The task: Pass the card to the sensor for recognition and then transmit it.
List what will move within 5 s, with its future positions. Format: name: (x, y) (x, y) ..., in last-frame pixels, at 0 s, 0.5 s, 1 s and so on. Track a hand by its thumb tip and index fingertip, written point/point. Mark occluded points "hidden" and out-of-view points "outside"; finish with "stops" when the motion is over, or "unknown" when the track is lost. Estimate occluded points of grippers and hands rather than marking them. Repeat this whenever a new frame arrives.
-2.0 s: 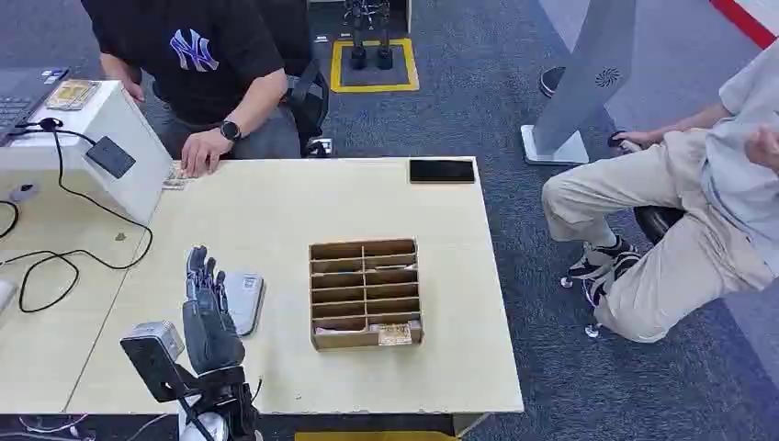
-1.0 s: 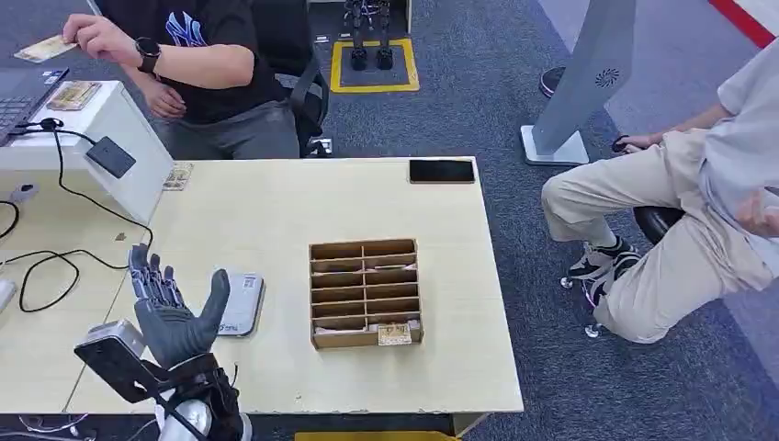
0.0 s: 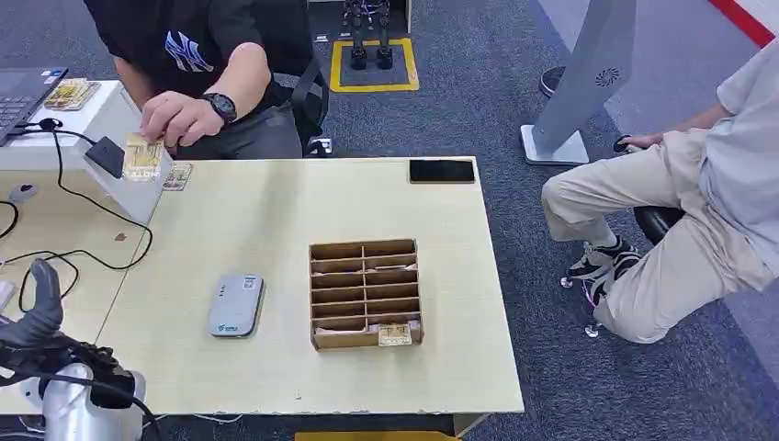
yellow printed card: (142, 157) (159, 159) (176, 160) (192, 162) (199, 158) (201, 160) (194, 201) (187, 235) (195, 234) stops
white handheld controller: hidden hidden hidden (775, 117) (720, 123) (663, 134) (636, 142) (632, 144) (635, 149) (644, 156) (671, 171)
robot hand: (38, 261)/(0, 283) (75, 259)/(8, 264) (113, 257)/(16, 244) (151, 256)/(24, 225) (213, 262)/(101, 210) (233, 267)/(164, 211) (213, 265)/(164, 204) (196, 252)/(147, 194) (208, 233)/(191, 216) (210, 231)/(198, 223) (210, 233)/(198, 224)
human hand with wristwatch on the right: (146, 129)/(146, 139) (165, 134)/(164, 143) (183, 140)/(183, 147) (202, 145)/(201, 151) (207, 135)/(208, 149) (211, 137)/(214, 153) (199, 177)/(206, 193) (185, 207)/(196, 223) (195, 208)/(206, 221) (213, 219)/(224, 230) (206, 211)/(215, 223)
operator's near hand (right): outside outside outside (771, 105)/(755, 119) (714, 116)/(698, 135) (661, 131)/(646, 150) (635, 140)/(622, 158) (629, 143)/(618, 159) (633, 149)/(621, 163) (644, 158)/(630, 170) (669, 174)/(655, 184)

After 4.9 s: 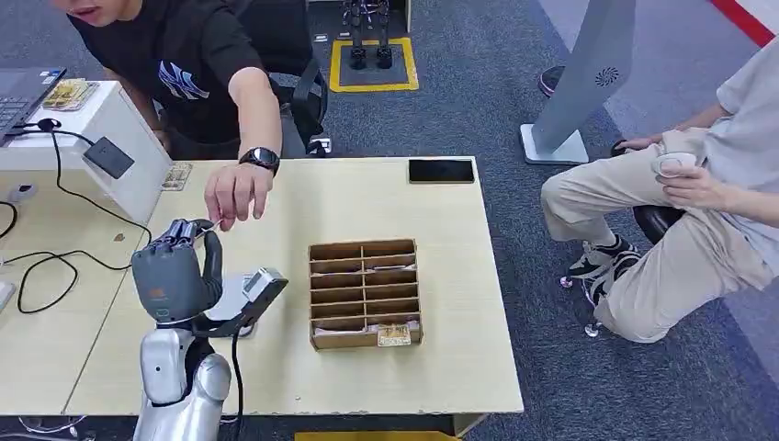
yellow printed card: (201, 233) (204, 239) (188, 251) (167, 267) (185, 302) (202, 319) (216, 322) (225, 320) (231, 318) (242, 292) (253, 265)
gray card reader: (236, 305) (236, 305) (236, 305) (236, 305) (236, 305) (236, 308) (234, 317) (232, 326) stops
white handheld controller: (673, 166) (662, 191) (648, 216) (637, 227) (632, 223) (629, 216) (626, 209) (628, 202) (638, 194) (635, 156) (632, 119)
robot hand: (209, 231)/(197, 223) (211, 239)/(203, 229) (196, 247)/(187, 238) (174, 262)/(166, 253) (194, 299)/(186, 290) (211, 317)/(203, 308) (224, 319)/(218, 310) (234, 317)/(228, 308) (240, 316)/(234, 306) (249, 288)/(241, 278) (258, 261)/(248, 251)
human hand with wristwatch on the right: (214, 218)/(225, 229) (175, 185)/(174, 200) (125, 110)/(106, 109) (84, 80)/(73, 86) (78, 79)/(65, 77) (142, 175)/(141, 182) (209, 277)/(219, 296) (210, 285)/(218, 303) (211, 286)/(219, 303) (230, 259)/(243, 277) (250, 233)/(266, 250)
operator's near hand (right): (672, 169)/(657, 179) (660, 194)/(648, 204) (646, 217)/(640, 228) (635, 228)/(633, 240) (630, 223)/(626, 236) (626, 217)/(621, 228) (623, 210)/(619, 221) (625, 204)/(620, 215) (634, 196)/(627, 206) (637, 155)/(622, 165) (641, 114)/(616, 124)

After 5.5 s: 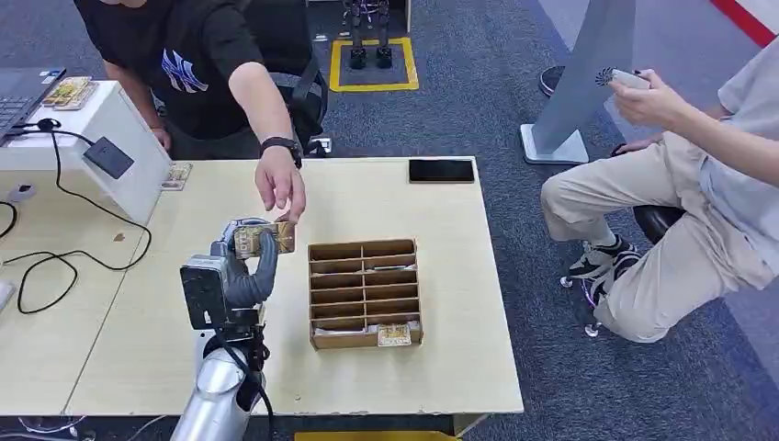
yellow printed card: (264, 239) (268, 194) (224, 177) (173, 184) stops
yellow-green printed card: (68, 90) (68, 90) (68, 90) (68, 90) (68, 90) (66, 90) (94, 63) (219, 156) hidden (318, 340) (321, 347)
white handheld controller: (629, 82) (635, 88) (685, 80) hidden hidden hidden (751, 102) (724, 115) (704, 130) (699, 135) (699, 135)
robot hand: (267, 234)/(254, 223) (270, 210)/(243, 189) (278, 199)/(226, 166) (285, 204)/(219, 165) (287, 234)/(217, 177) (271, 289)/(198, 202) (333, 340)/(286, 239) (346, 329)/(351, 270) (327, 300)/(331, 240) (326, 296)/(330, 236) (327, 308)/(337, 249)
human hand with wristwatch on the right: (269, 206)/(290, 223) (273, 175)/(285, 188) (230, 166)/(235, 176) (175, 174)/(174, 189) (149, 127)/(139, 125) (80, 79)/(68, 85) (108, 62)/(99, 47) (219, 156)/(209, 161) (303, 231)/(316, 242) (301, 231)/(313, 242) (301, 238)/(312, 245)
human hand on the left: (168, 139)/(168, 149) (168, 139)/(168, 149) (169, 139)/(168, 150) (169, 141)/(168, 152) (168, 142)/(167, 153) (169, 141)/(168, 152) (169, 141)/(168, 152) (226, 132)/(214, 151) (265, 255)/(268, 274) (320, 330)/(331, 342) (310, 335)/(309, 353)
operator's near hand (right): (644, 73)/(611, 83) (647, 78)/(612, 92) (700, 72)/(660, 79) (765, 88)/(736, 97) (776, 113)/(763, 125) (774, 104)/(761, 121) (749, 96)/(733, 111) (721, 106)/(707, 124) (699, 124)/(691, 143) (694, 129)/(686, 147) (694, 129)/(686, 149)

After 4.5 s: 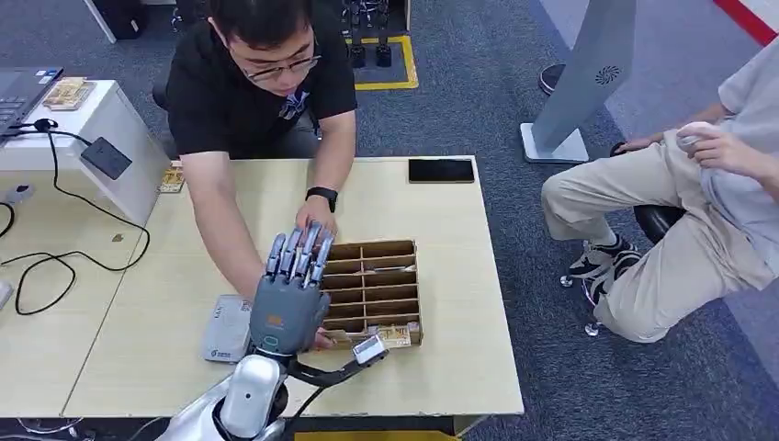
yellow-green printed card: (318, 340) (321, 347) (327, 335) (333, 323) (338, 316) (344, 318) (346, 321) (346, 324) stops
brown slotted organizer: (365, 294) (365, 294) (367, 288) (368, 282) (370, 278) (375, 281) (378, 284) (380, 287) stops
white handheld controller: (699, 135) (699, 135) (697, 136) (695, 136) (692, 138) (683, 143) (677, 149) (673, 156) (665, 156) (661, 156) (668, 148)
robot hand: (326, 296)/(330, 236) (327, 308)/(337, 249) (330, 313)/(341, 253) (332, 318)/(345, 258) (334, 323)/(349, 262) (336, 329)/(354, 270) (339, 333)/(359, 280) (342, 336)/(364, 291) (342, 336)/(363, 296) (340, 330)/(348, 312) (341, 329)/(347, 316)
human hand with wristwatch on the right: (301, 231)/(313, 242) (301, 238)/(312, 245) (307, 238)/(319, 242) (313, 238)/(326, 239) (319, 238)/(332, 238) (323, 243)/(339, 240) (325, 245)/(342, 242) (326, 246)/(343, 244) (326, 246)/(343, 244) (324, 246)/(340, 247) (320, 241)/(333, 243)
human hand on the left: (320, 330)/(331, 342) (310, 335)/(309, 353) (304, 314)/(299, 335) (298, 292)/(288, 318) (277, 256)/(268, 278) (218, 154)/(218, 169) (193, 113)/(197, 127) stops
operator's near hand (right): (694, 129)/(686, 147) (694, 129)/(686, 149) (692, 130)/(685, 148) (690, 131)/(684, 148) (687, 133)/(682, 149) (676, 143)/(676, 157) (670, 149)/(671, 162) (667, 154)/(668, 167) (660, 154)/(656, 167) (657, 154)/(652, 165) (662, 149)/(658, 161)

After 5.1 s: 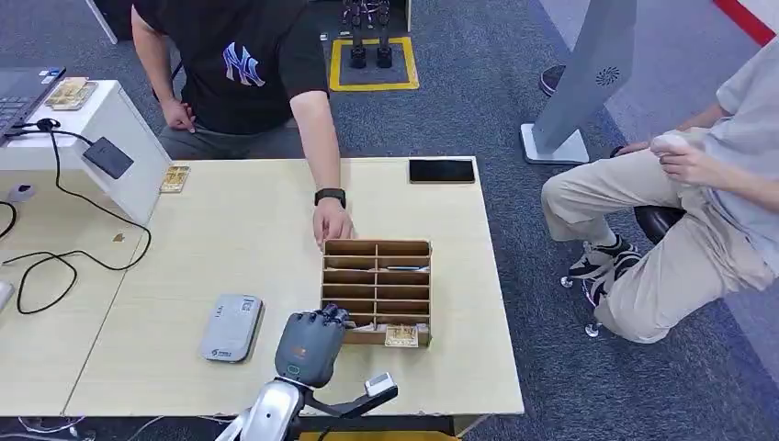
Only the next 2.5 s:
yellow-green printed card: (340, 324) (338, 323) (301, 251) (266, 166) (256, 131) (261, 120)
white handheld controller: (669, 146) (716, 93) (694, 56) (679, 33) (655, 21) (645, 26)
robot hand: (341, 329)/(347, 316) (338, 328)/(343, 317) (286, 252)/(281, 240) (250, 168)/(237, 157) (242, 136)/(226, 125) (250, 126)/(230, 114)
human hand with wristwatch on the right: (319, 240)/(331, 242) (309, 211)/(313, 222) (299, 180)/(307, 200) (288, 156)/(278, 174) (285, 134)/(268, 150) (289, 126)/(269, 137)
operator's near hand (right): (663, 147)/(660, 160) (711, 93)/(695, 96) (711, 51)/(673, 57) (701, 26)/(659, 34) (675, 12)/(631, 24) (662, 7)/(624, 41)
operator's far hand (left): (629, 150)/(615, 152) (629, 150)/(615, 151) (636, 146)/(622, 141) (644, 143)/(630, 135) stops

